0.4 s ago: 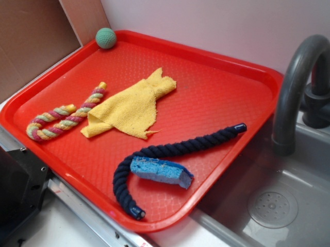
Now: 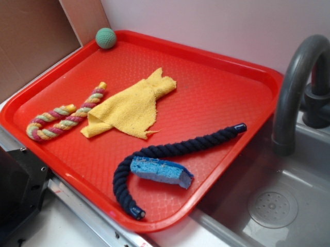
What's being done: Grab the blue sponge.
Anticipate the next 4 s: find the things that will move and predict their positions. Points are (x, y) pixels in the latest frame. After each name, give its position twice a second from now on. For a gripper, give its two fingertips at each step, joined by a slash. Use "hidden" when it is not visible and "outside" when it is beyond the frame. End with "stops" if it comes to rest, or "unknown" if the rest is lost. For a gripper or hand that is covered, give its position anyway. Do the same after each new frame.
blue sponge: (162, 171) (162, 171) (162, 171) (162, 171) (162, 171) (162, 172) (161, 173) (160, 171) (143, 171)
navy blue rope: (163, 152) (163, 152) (163, 152) (163, 152) (163, 152) (163, 152) (162, 152) (162, 151) (153, 152)
robot's right gripper: outside (28, 11)/(36, 37) (100, 39)/(95, 78) (149, 83)/(140, 129) (165, 122)/(153, 169) (169, 158)/(156, 203) (167, 168)/(155, 210) (167, 173)/(161, 199) (148, 156)/(146, 176)

